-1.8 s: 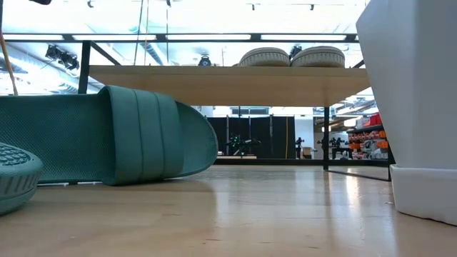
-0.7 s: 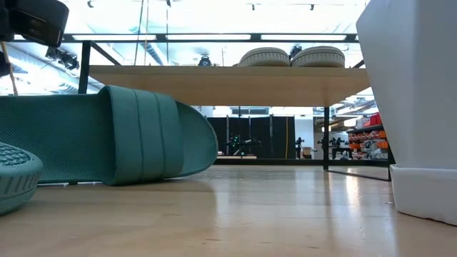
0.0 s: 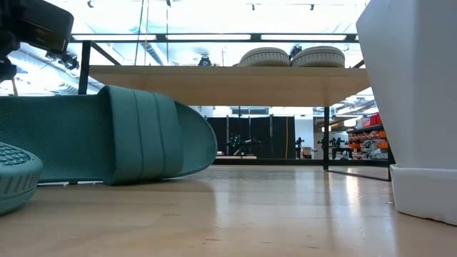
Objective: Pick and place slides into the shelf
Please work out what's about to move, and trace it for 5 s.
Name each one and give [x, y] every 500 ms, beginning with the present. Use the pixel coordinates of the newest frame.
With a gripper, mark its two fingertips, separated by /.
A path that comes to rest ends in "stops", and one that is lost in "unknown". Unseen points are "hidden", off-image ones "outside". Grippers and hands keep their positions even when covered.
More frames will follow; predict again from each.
green slide sandal: [104, 136] [96, 128] [92, 46] [122, 21] [160, 9] hidden hidden [170, 3] [173, 4] [178, 5] [183, 7]
green slide sandal: [17, 176] [16, 176] [12, 142] [13, 152] [15, 172] [16, 176] stops

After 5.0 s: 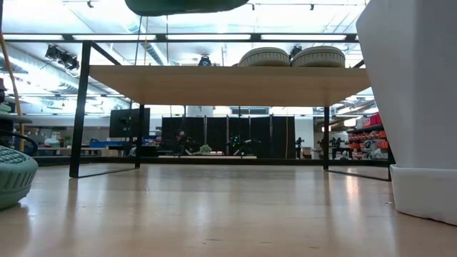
green slide sandal: [183, 7] [151, 2] [173, 4] hidden hidden hidden hidden hidden [166, 4] stops

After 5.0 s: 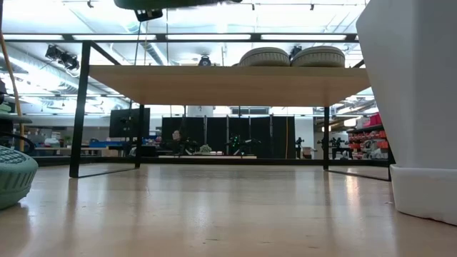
green slide sandal: [167, 4] [177, 6] [187, 9] [191, 12] [190, 11] [195, 11] [214, 15] [239, 5] [268, 2] hidden [211, 6]
robot's left gripper: outside outside [143, 1]/outside [143, 2]/outside [145, 7]/[142, 0] [162, 2]/outside outside outside outside outside outside
robot's right gripper: outside outside outside outside/[202, 1] outside outside outside/[218, 4] outside outside outside outside

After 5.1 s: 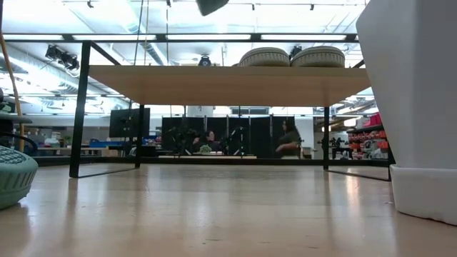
green slide sandal: [211, 6] [191, 14] [198, 19] [202, 26] [199, 27] [197, 28] [196, 28] stops
robot's left gripper: outside [114, 9]/[113, 7] [115, 9]/[114, 7] [123, 13]/[123, 11] [131, 12]/[131, 11] stops
robot's right gripper: outside outside outside outside/[217, 3] outside/[213, 6] outside/[214, 7] outside/[212, 7] [201, 5]/[208, 13] [200, 7]/[210, 19] [203, 14]/[211, 23] [202, 17]/[211, 27]

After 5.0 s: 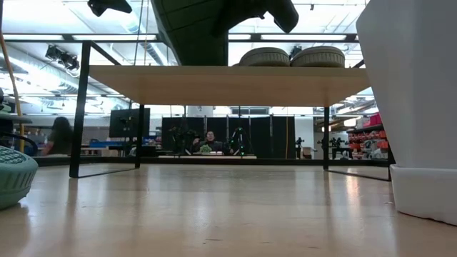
robot's left gripper: [130, 11]/[130, 10] [130, 11]/[130, 10] [130, 11]/[130, 10] [130, 11]/[130, 10] [128, 4]/[128, 3] outside outside stops
robot's right gripper: [202, 17]/[211, 27] [201, 17]/[211, 28] [201, 19]/[211, 31] [199, 17]/[213, 33] [198, 18]/[214, 33] [198, 18]/[213, 34] [197, 18]/[212, 34] [193, 12]/[213, 33] [200, 10]/[220, 29] [195, 8]/[218, 29] [192, 9]/[219, 32]

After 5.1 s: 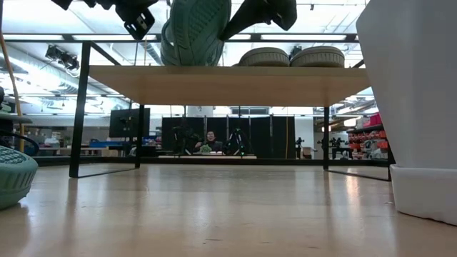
green slide sandal: [195, 32] [196, 32] [195, 32] [193, 32] [190, 32] [192, 32] [206, 34] [219, 36] stops
robot's left gripper: outside [156, 0]/outside [153, 6]/outside [153, 5]/outside [153, 5]/outside [150, 8]/outside [150, 8]/outside [149, 9]/outside [157, 12]/outside [190, 22]/outside [204, 29]/[198, 11]
robot's right gripper: [192, 9]/[219, 33] [193, 10]/[219, 32] [194, 6]/[220, 29] [201, 8]/[229, 29] outside/[218, 21] [198, 4]/[226, 26] outside/[238, 17] outside/[256, 11] outside/[257, 15] outside/[245, 3] outside

